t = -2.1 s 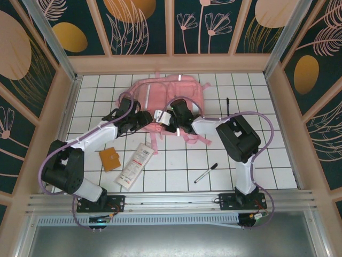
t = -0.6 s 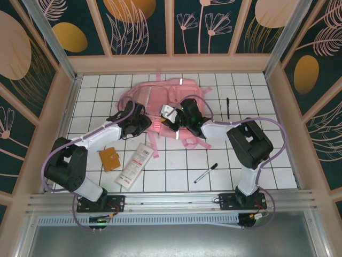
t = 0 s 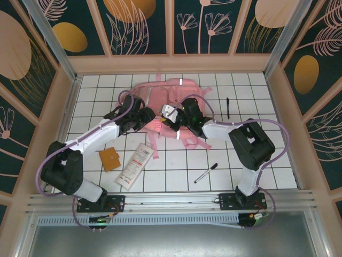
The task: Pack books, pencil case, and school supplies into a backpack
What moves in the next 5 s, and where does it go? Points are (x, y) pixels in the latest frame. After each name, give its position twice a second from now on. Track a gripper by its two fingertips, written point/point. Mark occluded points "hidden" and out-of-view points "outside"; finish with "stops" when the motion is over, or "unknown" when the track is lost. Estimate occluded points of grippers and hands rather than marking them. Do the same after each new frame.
pink backpack: (164, 108) (165, 108) (165, 109) (165, 109) (164, 109) (165, 109) (169, 109) (172, 109) (172, 109) (172, 110) (170, 112)
robot's left gripper: (146, 119)/(153, 114) (150, 119)/(154, 116) (148, 122)/(153, 120) (155, 127)/(159, 124) (145, 124)/(147, 123) (140, 124)/(147, 120) (144, 115)/(153, 115) (147, 118)/(152, 118) (146, 113)/(146, 113) (153, 115)/(153, 115) (155, 114)/(155, 114)
robot's right gripper: (160, 118)/(160, 117) (161, 119)/(161, 119) (161, 120)/(162, 119) (161, 120)/(162, 119) (161, 119)/(161, 119) (161, 119)/(161, 118) (164, 118)/(164, 117) (167, 116)/(167, 116) (172, 114)/(172, 114) (169, 120)/(172, 107) (161, 114)/(161, 114)

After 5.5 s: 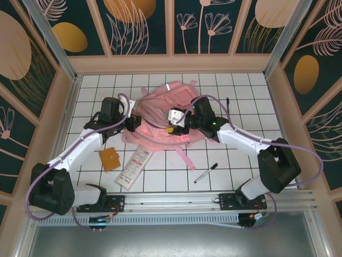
pink backpack: (169, 115) (172, 117) (171, 119) (174, 121) (177, 123) stops
robot's left gripper: (141, 117)/(141, 117) (149, 120)/(149, 120) (129, 114)/(129, 114) (147, 117)/(147, 117) (146, 120)/(146, 120) (142, 116)/(142, 116) (133, 112)/(143, 115) (167, 120)/(172, 139) (175, 122)/(175, 123) (152, 97)/(163, 106) (105, 136)/(122, 126)
robot's right gripper: (166, 128)/(167, 115) (153, 122)/(153, 121) (158, 127)/(157, 123) (148, 124)/(152, 111) (155, 124)/(155, 123) (163, 130)/(163, 129) (170, 132)/(170, 118) (208, 102)/(228, 102) (206, 115)/(220, 116) (188, 127)/(201, 124) (151, 154)/(158, 142)

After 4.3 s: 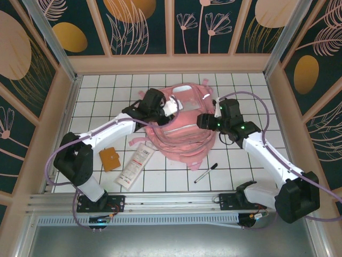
small orange notebook: (110, 159) (110, 159) (110, 159) (116, 154) (121, 152) (124, 151) (131, 137) (177, 109) (219, 99) (220, 102) (207, 106)
clear pencil case with printed label: (135, 166) (135, 166) (135, 166) (135, 166) (138, 165) (142, 164) (145, 164) stops
robot's left gripper: (173, 111)/(174, 112) (115, 106)/(134, 103) (97, 157)/(110, 144) (111, 154)/(115, 149) (116, 152)/(118, 148) (118, 150)/(121, 147) (116, 146)/(123, 135) (139, 113)/(152, 112) (175, 122)/(186, 138) (181, 128)/(183, 132) (179, 92)/(179, 92)
robot's right gripper: (198, 119)/(211, 118) (163, 147)/(173, 137) (138, 150)/(145, 141) (126, 151)/(132, 147) (124, 144)/(130, 142) (127, 144)/(129, 144) (131, 139)/(131, 139) (186, 98)/(186, 98) (234, 98)/(234, 98) (233, 101)/(233, 101) (222, 111)/(222, 111)

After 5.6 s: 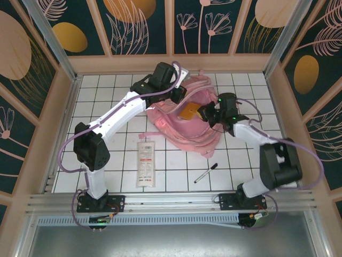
clear pencil case with printed label: (146, 164) (146, 164) (146, 164) (146, 164) (146, 164) (146, 164) (146, 164) (146, 164) (146, 164) (147, 151) (153, 137)
robot's left gripper: (185, 89)/(185, 89) (190, 90)/(190, 90) (187, 88)/(187, 88) (183, 89)/(183, 89) (172, 114)/(180, 116) (144, 144)/(147, 142) (147, 159)/(147, 159) (146, 162)/(146, 162) (146, 161)/(146, 161) (142, 127)/(152, 130) (144, 132)/(153, 149)
robot's right gripper: (196, 110)/(196, 110) (182, 96)/(182, 96) (182, 94)/(185, 105) (192, 119)/(199, 125) (180, 148)/(188, 149) (150, 142)/(157, 141) (144, 132)/(150, 130) (143, 141)/(148, 138) (145, 142)/(145, 142) (148, 131)/(148, 131) (163, 133)/(163, 133)

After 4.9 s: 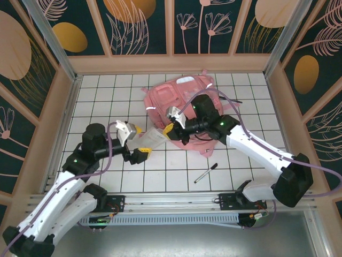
pink backpack: (185, 112) (185, 112) (185, 112) (185, 112) (185, 112) (185, 112) (185, 112) (185, 116) (185, 121) (185, 126) (183, 130)
clear pencil case with printed label: (148, 141) (151, 142) (154, 142) (158, 138) (162, 131) (216, 96) (239, 95) (224, 103) (201, 112) (177, 120) (179, 121)
robot's left gripper: (142, 130)/(151, 147) (144, 131)/(152, 150) (151, 141)/(153, 155) (156, 141)/(156, 141) (165, 136)/(164, 139) (174, 122)/(178, 135) (189, 112)/(197, 126) (196, 119)/(196, 119) (182, 86)/(182, 86) (184, 92)/(184, 92) (183, 95)/(183, 95)
robot's right gripper: (163, 133)/(163, 133) (164, 135)/(164, 135) (163, 133)/(163, 133) (171, 142)/(172, 120) (162, 134)/(162, 134) (208, 92)/(209, 92) (240, 94)/(241, 94) (233, 97)/(233, 97) (200, 124)/(200, 123) (184, 119)/(184, 119) (182, 120)/(185, 111)

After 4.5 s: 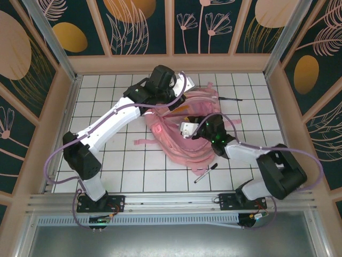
pink backpack: (185, 126) (183, 130) (182, 130) (183, 130) (185, 129) (185, 127) (185, 125) (185, 124) (185, 124) (183, 122) (180, 119)
robot's left gripper: (184, 92)/(184, 92) (183, 95)/(183, 95) (183, 95)/(183, 95) (185, 96)/(185, 96) (188, 97)/(188, 97) (189, 97)/(189, 97) (191, 98)/(191, 98) (186, 98)/(186, 98) (182, 102)/(186, 111) (171, 81)/(179, 86) (152, 113)/(159, 116)
robot's right gripper: (184, 119)/(184, 119) (182, 120)/(185, 111) (187, 118)/(193, 116) (185, 123)/(186, 129) (186, 119)/(186, 121) (181, 105)/(181, 105) (176, 99)/(176, 103) (180, 113)/(184, 124) (210, 126)/(226, 134) (201, 123)/(209, 125) (201, 126)/(205, 126)

